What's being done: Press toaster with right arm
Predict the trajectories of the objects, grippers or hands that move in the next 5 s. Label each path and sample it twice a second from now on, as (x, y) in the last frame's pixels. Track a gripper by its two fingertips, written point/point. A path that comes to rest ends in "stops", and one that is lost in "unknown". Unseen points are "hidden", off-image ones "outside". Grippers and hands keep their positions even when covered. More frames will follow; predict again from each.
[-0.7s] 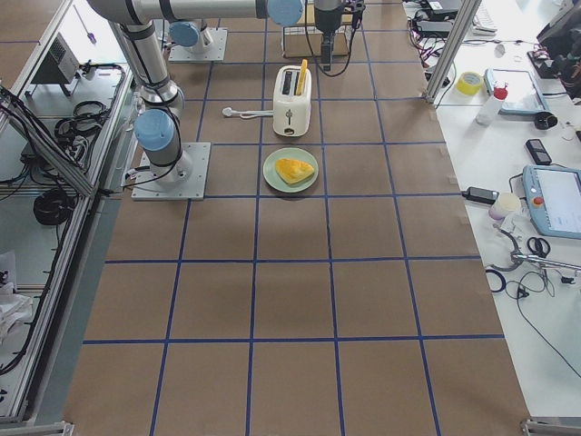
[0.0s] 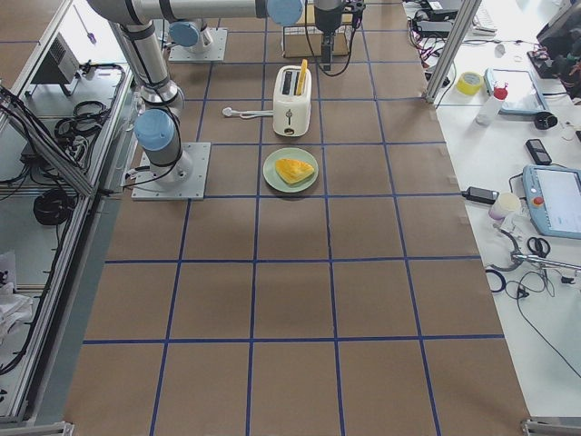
robot gripper: (327, 71)/(327, 69) (320, 73)/(320, 71) (313, 75)/(313, 73) (301, 88)/(301, 86) (294, 102)/(293, 100) (293, 111)/(291, 110) (292, 120)/(290, 119) (291, 121)/(289, 120) (290, 122)/(289, 121) (290, 127)/(289, 127) (294, 127)/(293, 126)

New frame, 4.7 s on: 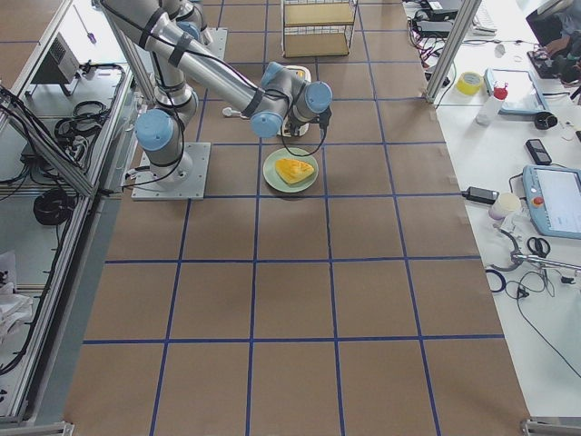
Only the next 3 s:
robot gripper: (290, 130)/(289, 129) (296, 126)/(294, 124) (302, 122)/(300, 120) (308, 111)/(307, 109) (316, 90)/(315, 88) (324, 69)/(324, 67) (324, 62)/(324, 60)

